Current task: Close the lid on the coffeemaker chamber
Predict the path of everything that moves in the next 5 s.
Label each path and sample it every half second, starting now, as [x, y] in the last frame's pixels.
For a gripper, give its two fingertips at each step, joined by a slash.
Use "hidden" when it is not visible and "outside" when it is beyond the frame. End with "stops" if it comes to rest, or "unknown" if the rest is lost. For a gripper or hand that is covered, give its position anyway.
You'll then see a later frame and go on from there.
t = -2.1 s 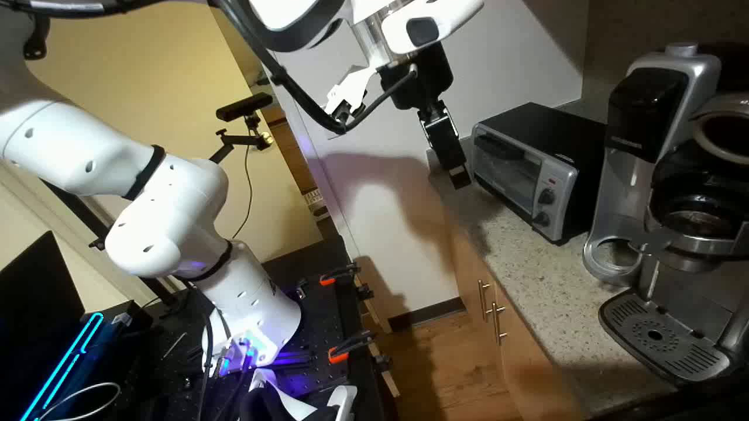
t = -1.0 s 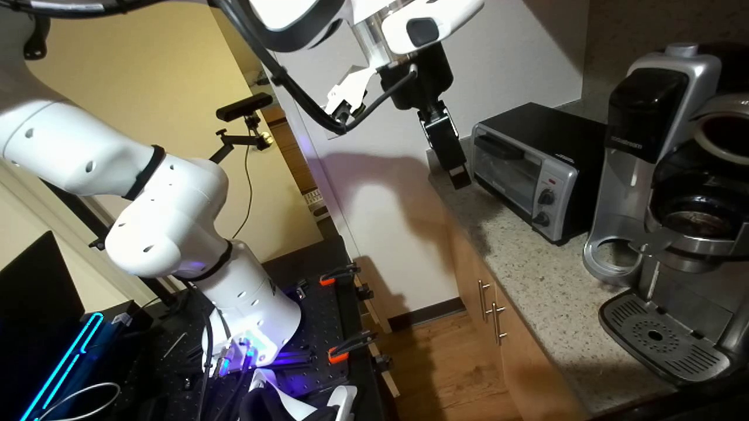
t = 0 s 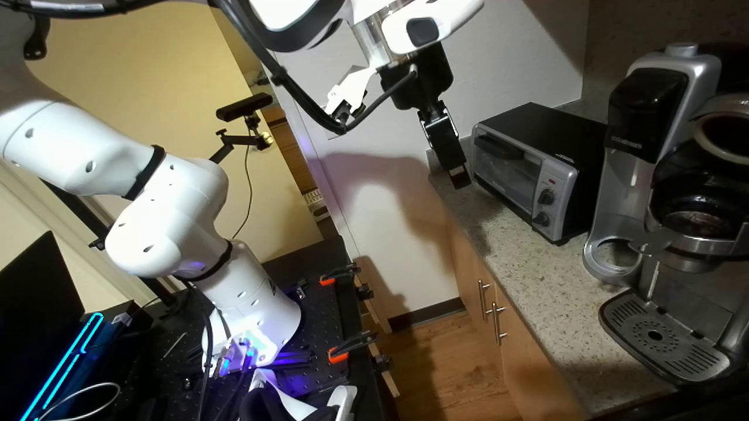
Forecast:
gripper: [464, 183]/[450, 155] [464, 183]/[450, 155] [464, 183]/[450, 155] [464, 183]/[450, 155] [465, 182]/[450, 154] [470, 166]/[454, 140] [480, 155]/[462, 131] [497, 149]/[477, 126] [531, 113]/[507, 88] [580, 65]/[549, 40] [602, 59]/[567, 35]

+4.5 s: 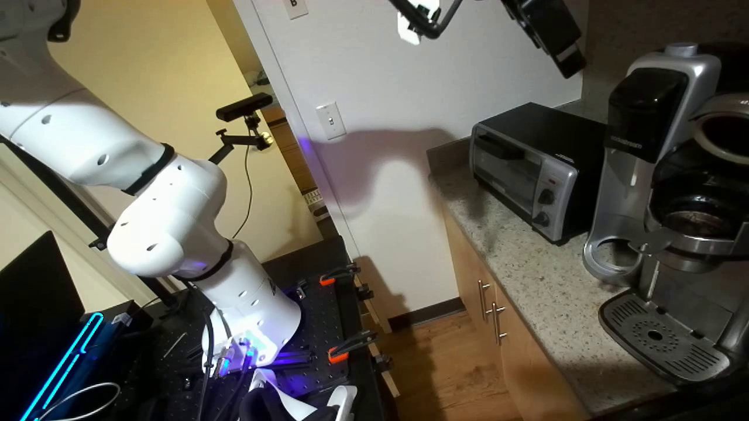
gripper: [576, 68]/[546, 43] [601, 59]/[567, 35] [630, 59]/[592, 34] [692, 28]/[642, 7] outside outside outside outside outside outside outside

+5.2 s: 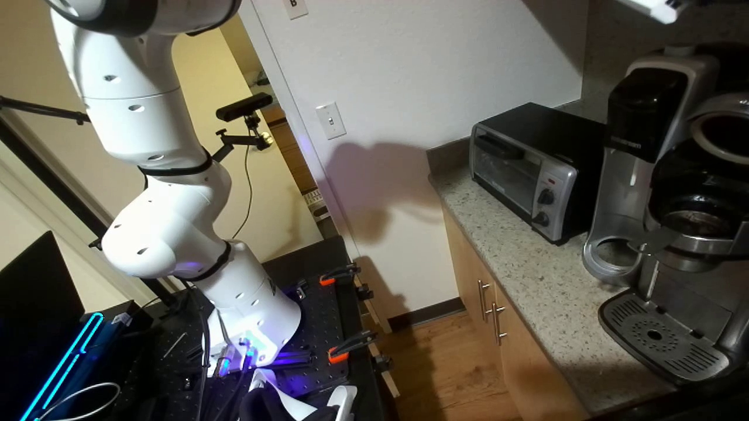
black and silver coffeemaker lid: [731, 136] [731, 136] [731, 136] [730, 137] [727, 141] [724, 144] [721, 148] [718, 155] [712, 169] [706, 187] [706, 187]
gripper: outside outside outside outside outside outside outside outside outside outside outside/[737, 157]

